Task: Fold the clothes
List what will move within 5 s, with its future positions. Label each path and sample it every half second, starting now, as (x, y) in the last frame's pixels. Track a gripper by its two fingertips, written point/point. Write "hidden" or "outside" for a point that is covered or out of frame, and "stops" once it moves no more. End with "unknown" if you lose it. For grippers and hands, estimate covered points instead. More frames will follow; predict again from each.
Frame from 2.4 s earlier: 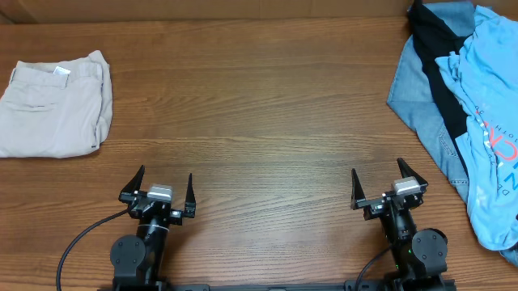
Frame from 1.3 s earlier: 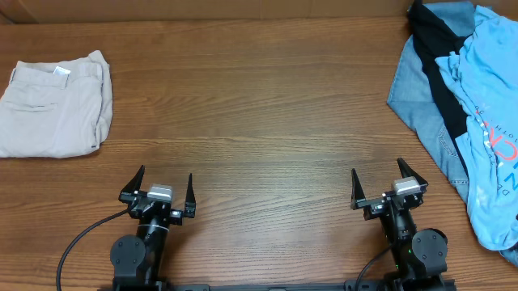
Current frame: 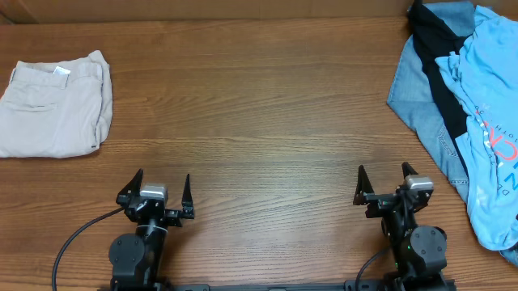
light blue printed T-shirt: (493, 123) (493, 123) (493, 123) (493, 123) (493, 123) (493, 123) (493, 123) (488, 117) (478, 108) (469, 99) (405, 91)
robot's left gripper: (142, 171)/(186, 175) (133, 167)/(178, 168) (141, 149)/(185, 152) (148, 151)/(190, 154) stops
robot's right gripper: (362, 168)/(403, 165) (370, 145)/(414, 146) (358, 110)/(400, 112) (449, 113)/(484, 135) (450, 124)/(469, 138) (449, 132)/(468, 146) (460, 136)/(463, 139) (460, 137)/(468, 143) (463, 138)/(463, 138) (389, 61)/(389, 61) (279, 87)/(280, 87)

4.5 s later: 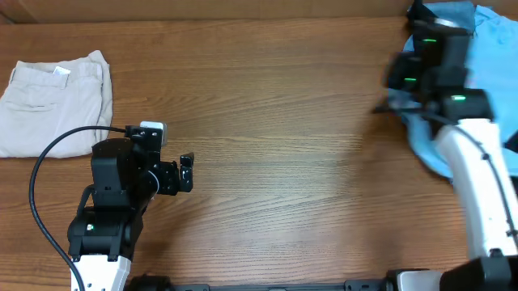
light blue printed T-shirt: (469, 99) (405, 91) (373, 94) (349, 100) (325, 107) (307, 96) (288, 86) (273, 78) (269, 78) (265, 79) (263, 79)
robot's left gripper: (148, 152)/(190, 155) (148, 152)/(190, 156) (148, 153)/(191, 156) (150, 148)/(192, 150) (174, 120)/(209, 122) (217, 109)/(240, 110) (231, 109)/(231, 109) (122, 36)/(159, 26) (182, 121)/(212, 114) (199, 134)/(222, 126) (208, 134)/(228, 126)
robot's right gripper: (389, 61)/(389, 61) (279, 87)/(280, 87) (231, 71)/(231, 71) (259, 70)/(299, 59) (341, 92)/(382, 95) (345, 102)/(387, 106) stops

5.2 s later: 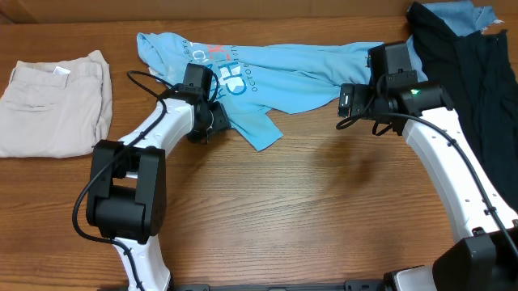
light blue printed T-shirt: (263, 79) (263, 79) (263, 79) (243, 93) (223, 107) (221, 117) (223, 125) (226, 133) stops
robot's left gripper: (204, 132)/(223, 123) (210, 121)/(224, 114) (215, 124)/(215, 124) (139, 148)/(139, 148) (119, 155)/(119, 155) stops
robot's right gripper: (345, 103)/(386, 106) (345, 103)/(386, 106) (345, 103)/(386, 106) (345, 103)/(386, 106) (337, 109)/(376, 111) (323, 124)/(357, 125) (340, 131)/(340, 131) (355, 87)/(385, 90) (346, 138)/(374, 143) (345, 134)/(370, 138) (353, 129)/(356, 129)

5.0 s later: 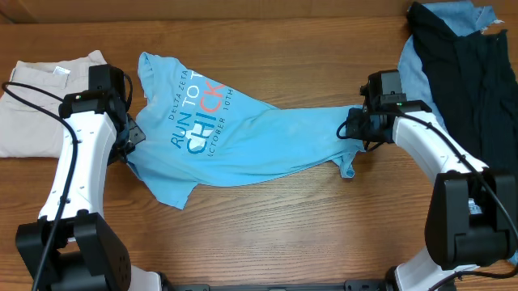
light blue printed T-shirt: (227, 136) (231, 131) (233, 129) (233, 129) (233, 129) (233, 129) (232, 129) (236, 128) (240, 127) stops
robot's left gripper: (118, 153)/(119, 153) (118, 153)/(119, 153) (119, 153)/(119, 153) (119, 153)/(119, 153) (119, 152)/(119, 152) (119, 153)/(119, 152) (119, 153)/(119, 153) (124, 185)/(137, 177) (136, 198)/(157, 184) (156, 190)/(178, 173) (163, 176)/(165, 174)
robot's right gripper: (353, 129)/(356, 129) (347, 78)/(348, 78) (347, 101)/(372, 105) (344, 114)/(363, 118) (342, 110)/(357, 113) (348, 114)/(348, 115) (368, 99)/(368, 99) (384, 96)/(384, 96) (401, 97)/(402, 97) stops

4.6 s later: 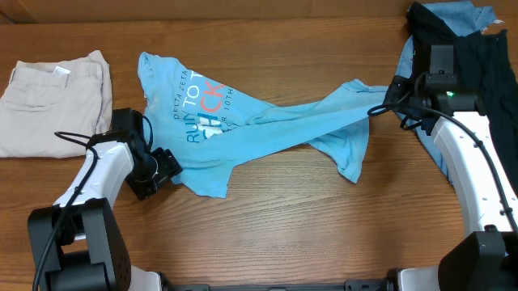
light blue printed T-shirt: (240, 127) (240, 127) (245, 122) (251, 126) (251, 158) (247, 141) (247, 92) (247, 42) (247, 73) (246, 87) (246, 99)
robot's left gripper: (155, 190)/(177, 173) (163, 175)/(164, 175) (152, 152)/(152, 152) (99, 121)/(99, 121) (24, 140)/(24, 140) (74, 50)/(74, 50) outside (108, 37)/(108, 37) (154, 132)/(154, 132) (158, 165)/(158, 165) (152, 176)/(152, 176)
robot's right gripper: (401, 97)/(401, 97) (401, 97)/(401, 97) (398, 98)/(398, 98) (436, 83)/(436, 83) (504, 79)/(504, 80) (420, 28)/(420, 28) outside (419, 28)/(419, 28) (391, 107)/(391, 107) (385, 142)/(386, 142) (380, 155)/(380, 155)

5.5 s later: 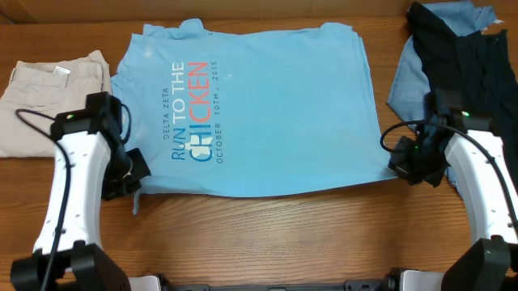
robot's left gripper: (131, 192)/(131, 192) (120, 197)/(120, 197) (118, 203)/(118, 203) (116, 189)/(116, 189) (120, 175)/(121, 175) (118, 162)/(118, 162) (125, 161)/(125, 161) (128, 156)/(128, 156) (130, 146)/(132, 145) (128, 141)/(132, 138) (127, 142)/(136, 134)
robot's right gripper: (399, 175)/(399, 175) (407, 190)/(408, 190) (413, 187)/(414, 187) (416, 167)/(416, 167) (409, 151)/(409, 151) (393, 125)/(393, 125) (385, 127)/(385, 127) (383, 123)/(383, 123) (383, 112)/(384, 113) (384, 111)/(384, 111) (376, 109)/(391, 116)

